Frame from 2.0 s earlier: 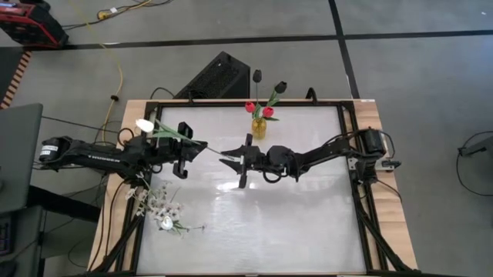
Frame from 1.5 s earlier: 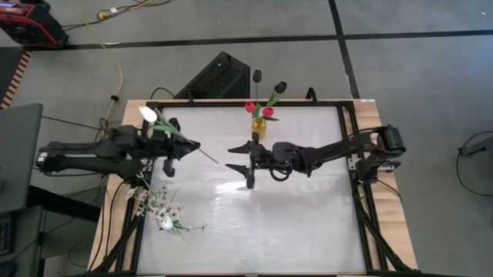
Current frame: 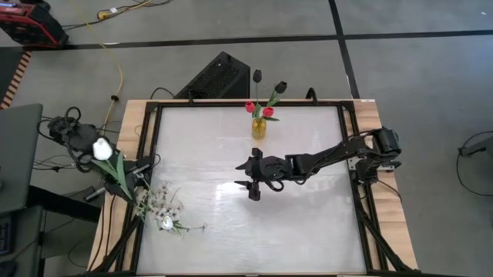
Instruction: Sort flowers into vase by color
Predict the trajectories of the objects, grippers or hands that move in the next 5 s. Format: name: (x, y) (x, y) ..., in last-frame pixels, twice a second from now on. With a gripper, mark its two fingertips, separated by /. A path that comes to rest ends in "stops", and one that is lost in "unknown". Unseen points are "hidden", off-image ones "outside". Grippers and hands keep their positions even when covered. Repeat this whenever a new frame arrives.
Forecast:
white tulip: (114, 169) (123, 185) (132, 201) (138, 209) (144, 215) (151, 220) (162, 224) (172, 229) stops
robot's left gripper: (136, 206)/(136, 206) (148, 215)/(148, 215) (149, 218)/(149, 218) (152, 222)/(152, 222) (155, 226)/(155, 226) (158, 223)/(155, 227) (151, 217)/(145, 223) (156, 195)/(151, 202) (198, 173)/(198, 181) (190, 136)/(191, 144) (186, 130)/(187, 136)
robot's right gripper: (234, 181)/(236, 168) (233, 183)/(235, 170) (232, 182)/(234, 169) (230, 181)/(231, 168) (229, 183)/(230, 169) (226, 182)/(228, 168) (227, 183)/(227, 169) (231, 179)/(232, 165) (242, 177)/(243, 163) (245, 176)/(245, 162) (257, 162)/(257, 154)

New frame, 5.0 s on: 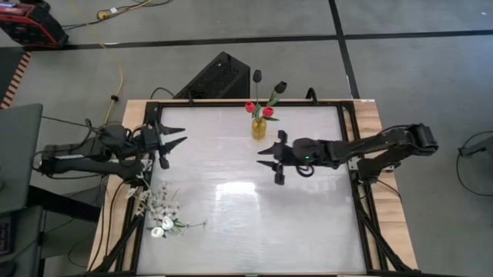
robot's left gripper: (186, 130)/(187, 136) (181, 133)/(183, 139) (182, 137)/(183, 142) (184, 142)/(185, 147) (190, 147)/(190, 151) (192, 154)/(192, 159) (194, 156)/(195, 161) stops
robot's right gripper: (257, 162)/(257, 154) (279, 157)/(280, 153) (290, 156)/(290, 152) (301, 154)/(302, 152) (303, 162)/(303, 162) (305, 155)/(305, 155) stops

